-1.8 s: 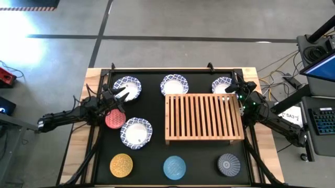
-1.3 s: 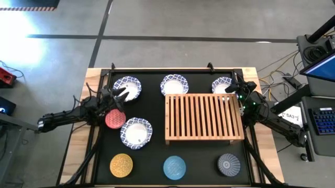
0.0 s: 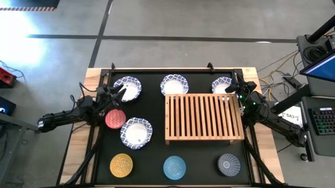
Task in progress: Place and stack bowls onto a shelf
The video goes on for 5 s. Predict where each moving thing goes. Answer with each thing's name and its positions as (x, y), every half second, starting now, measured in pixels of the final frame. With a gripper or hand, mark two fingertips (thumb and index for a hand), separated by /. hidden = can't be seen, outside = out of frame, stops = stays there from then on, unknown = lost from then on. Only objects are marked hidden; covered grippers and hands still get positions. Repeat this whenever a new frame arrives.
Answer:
blue and white patterned bowl: (127, 88) (127, 88) (127, 88) (127, 88) (127, 88) (127, 88) (129, 87) (133, 85) (136, 83) (144, 73) (152, 69)
left gripper: (124, 85)/(127, 89) (125, 88)/(129, 91) (126, 91)/(131, 94) (127, 93)/(132, 96) (129, 94)/(132, 98) (130, 95)/(133, 99) (132, 94)/(134, 98) (135, 92)/(137, 94) (138, 89)/(139, 91) (145, 81)/(146, 83) (150, 79)/(151, 81)

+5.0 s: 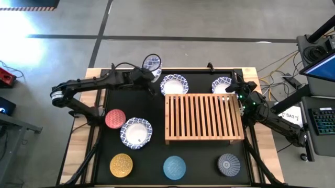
blue and white patterned bowl: (152, 69) (165, 70) (167, 71) (168, 73) (170, 76) (176, 89) (183, 102) (189, 110) (193, 112) (195, 114) (198, 114)
left gripper: (150, 79)/(151, 81) (161, 81)/(162, 83) (162, 82)/(163, 84) (162, 84)/(163, 85) (163, 87)/(164, 89) (167, 97)/(167, 99) (170, 107)/(170, 108) (175, 114)/(174, 115) (180, 115)/(179, 117) (181, 116)/(180, 118) (184, 115)/(182, 119)
right gripper: (236, 73)/(232, 76) (236, 72)/(232, 75) (236, 70)/(232, 74) (236, 69)/(232, 73) (235, 69)/(231, 73) (226, 76)/(224, 83) (217, 84)/(217, 92) (211, 92)/(213, 101) (210, 102)/(213, 110) (209, 107)/(213, 115) (209, 108)/(212, 115)

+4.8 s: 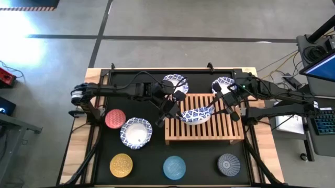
blue and white patterned bowl: (197, 115) (200, 114) (203, 109) (207, 102) (214, 103) (217, 110) (220, 112) (223, 114) stops
left gripper: (183, 116)/(181, 119) (187, 113)/(184, 118) (189, 109)/(186, 117) (187, 105)/(184, 114) (179, 99)/(176, 109) (169, 96)/(167, 106) (164, 96)/(162, 105) (163, 96)/(160, 106) (161, 97)/(159, 106) (160, 97)/(157, 106) (157, 98)/(155, 107)
right gripper: (207, 107)/(211, 114) (212, 110)/(212, 116) (215, 110)/(213, 115) (218, 106)/(217, 109) (224, 107)/(223, 109) (228, 113)/(227, 115) (231, 116)/(231, 118) (231, 113)/(236, 118) (229, 99)/(234, 103) (227, 85)/(233, 89) (226, 76)/(232, 79)

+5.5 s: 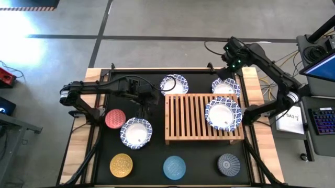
blue and white patterned bowl: (226, 89) (226, 89) (226, 89) (226, 89) (226, 89) (226, 89) (226, 89) (226, 89) (225, 86) (223, 83) (218, 77)
left gripper: (154, 99)/(151, 107) (150, 99)/(146, 107) (145, 100)/(142, 108) (141, 100)/(137, 108) (138, 100)/(133, 108) (135, 100)/(130, 107) (130, 96)/(124, 103) (126, 93)/(121, 99) (130, 92)/(124, 99) (133, 91)/(127, 98) (138, 91)/(132, 97)
right gripper: (224, 75)/(231, 78) (222, 77)/(228, 77) (220, 79)/(225, 77) (219, 81)/(224, 77) (218, 83)/(225, 79) (219, 85)/(226, 80) (219, 86)/(224, 82) (218, 86)/(222, 84) (217, 85)/(220, 83) (216, 84)/(218, 82) (213, 81)/(215, 80)
person's hand: outside outside outside outside (44, 69)/(50, 72) (66, 64)/(71, 66) outside outside outside outside outside

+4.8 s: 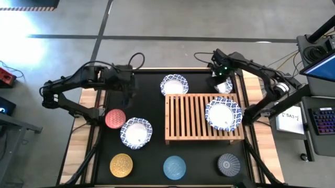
blue and white patterned bowl: (222, 81) (213, 70) (203, 71) (199, 72) (202, 73) (209, 76) (209, 85) (209, 98) (209, 108) (202, 97) (206, 96)
left gripper: (135, 91)/(129, 98) (142, 90)/(137, 97) (148, 90)/(143, 98) (149, 90)/(144, 98) (149, 90)/(144, 98) (149, 90)/(144, 98) (149, 90)/(145, 98) (149, 90)/(145, 98) (149, 91)/(145, 98) (150, 94)/(146, 101) (151, 94)/(148, 101)
right gripper: (216, 84)/(217, 82) (210, 77)/(212, 76) (203, 81)/(204, 80) (203, 84)/(204, 83) (206, 87)/(207, 86) (214, 89)/(215, 88) (214, 97)/(215, 96) (215, 109)/(217, 109) (219, 118)/(220, 119) (214, 107)/(216, 109) (216, 110)/(218, 111)

